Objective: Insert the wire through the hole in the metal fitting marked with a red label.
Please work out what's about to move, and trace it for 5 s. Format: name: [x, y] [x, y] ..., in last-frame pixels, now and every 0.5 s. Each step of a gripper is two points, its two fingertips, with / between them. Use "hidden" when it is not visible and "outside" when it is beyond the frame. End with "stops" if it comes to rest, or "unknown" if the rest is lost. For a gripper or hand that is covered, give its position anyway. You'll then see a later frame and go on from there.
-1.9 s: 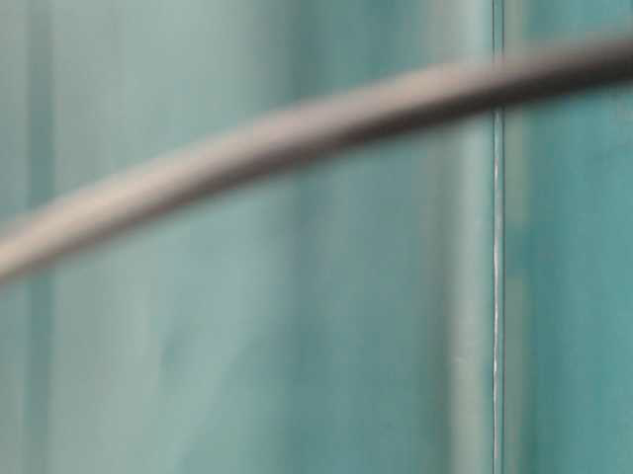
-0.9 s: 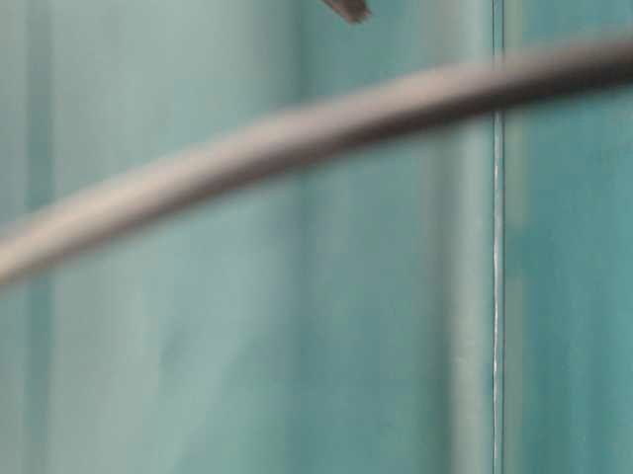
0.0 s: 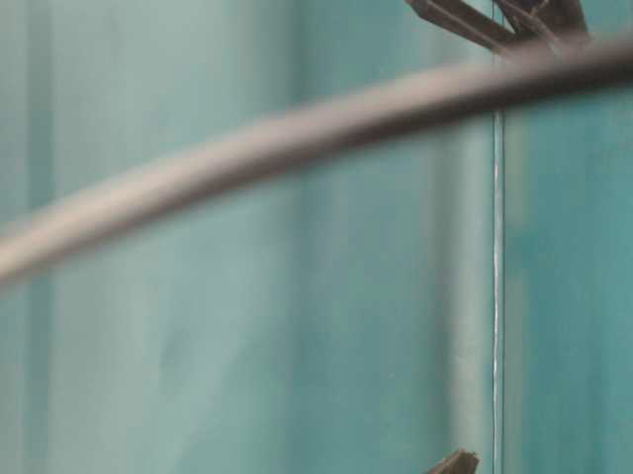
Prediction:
thin white wire: hidden hidden hidden hidden hidden hidden hidden [625, 138] [553, 124] [490, 91] [447, 57]
right gripper: [542, 67]/[582, 51] [584, 79]/[627, 61] [631, 105]/[631, 73] [631, 99]/[631, 71] outside outside outside [615, 109]/[625, 101] [542, 83]/[554, 77] [481, 43]/[494, 33] [441, 7]/[452, 5]
left gripper: [464, 452]/[475, 458] [458, 445]/[469, 453] [460, 445]/[483, 472] [460, 444]/[485, 472] [460, 444]/[486, 471] [460, 444]/[487, 471] [460, 445]/[487, 470] [460, 445]/[487, 471] [428, 433]/[454, 459] [367, 448]/[381, 456] outside

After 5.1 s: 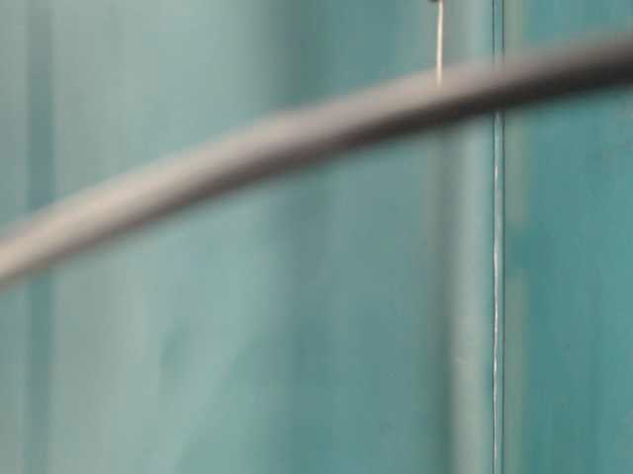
thin white wire: [439, 49] [506, 48] [615, 71] hidden hidden hidden hidden hidden hidden hidden hidden

